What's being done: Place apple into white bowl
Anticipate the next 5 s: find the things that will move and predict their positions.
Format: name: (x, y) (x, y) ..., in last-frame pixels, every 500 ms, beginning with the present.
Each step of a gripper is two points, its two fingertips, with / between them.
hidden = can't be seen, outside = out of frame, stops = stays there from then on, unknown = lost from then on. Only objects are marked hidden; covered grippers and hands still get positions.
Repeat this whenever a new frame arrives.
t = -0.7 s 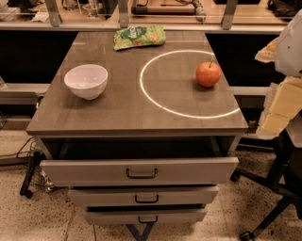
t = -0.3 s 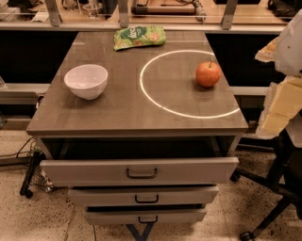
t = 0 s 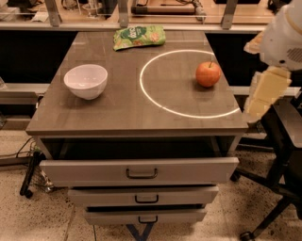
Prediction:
red apple: (208, 74) (208, 74) (208, 74) (208, 74) (208, 74) (202, 68) (195, 67) (180, 69) (145, 67) (114, 61) (98, 58)
robot gripper with yellow fingers: (250, 119)/(246, 49) (233, 99)/(239, 42) (222, 91)/(230, 46) (214, 89)/(221, 56) (207, 87)/(211, 66) (201, 79)/(205, 59) (195, 79)/(199, 58) (181, 81)/(184, 59) (147, 80)/(150, 57) (116, 75)/(118, 51) (101, 73)/(103, 48)

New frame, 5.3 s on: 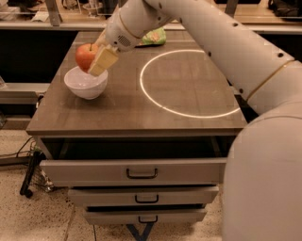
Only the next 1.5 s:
red apple: (90, 58) (84, 66) (87, 76) (89, 81)
robot gripper with yellow fingers: (93, 73)/(94, 48) (87, 79)/(89, 52) (87, 81)/(91, 53) (98, 80)/(105, 39)

